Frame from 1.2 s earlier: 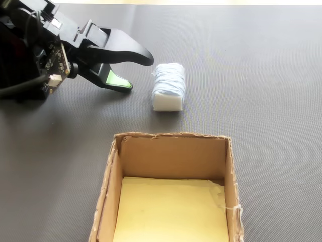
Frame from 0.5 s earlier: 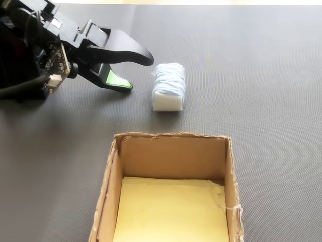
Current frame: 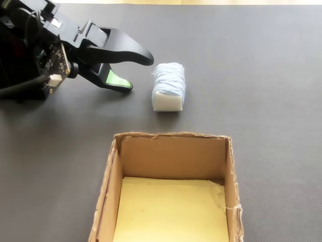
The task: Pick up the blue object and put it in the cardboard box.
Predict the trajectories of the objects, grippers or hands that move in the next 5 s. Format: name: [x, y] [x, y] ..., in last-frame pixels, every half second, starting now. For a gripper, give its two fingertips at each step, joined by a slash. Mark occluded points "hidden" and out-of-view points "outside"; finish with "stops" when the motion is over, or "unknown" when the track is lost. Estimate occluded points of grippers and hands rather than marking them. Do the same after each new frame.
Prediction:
light blue yarn spool: [169, 87] [169, 87] [169, 87] [169, 87] [169, 87] [169, 87] [169, 87] [170, 87] [166, 78] [155, 63] [157, 79]
black robot gripper: [151, 62]/[131, 87] [151, 62]/[131, 87] [151, 62]/[131, 87] [154, 61]/[132, 86] [160, 59]/[136, 84] [174, 69]/[143, 87] [188, 78]/[151, 90] [191, 86]/[156, 91] [183, 71]/[150, 82] [172, 53]/[135, 70] [175, 72]/[137, 85]

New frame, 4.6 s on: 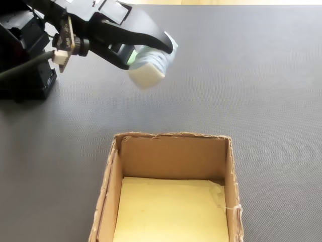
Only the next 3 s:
light blue yarn spool: [153, 59] [158, 84] [159, 137] [175, 185] [187, 197] stops
black robot gripper: [170, 50]/[132, 67] [177, 77]/[138, 89] [177, 112]/[151, 125] [185, 92]/[170, 118] [188, 43]/[172, 78] [176, 35]/[158, 68] [159, 53]/[140, 80]

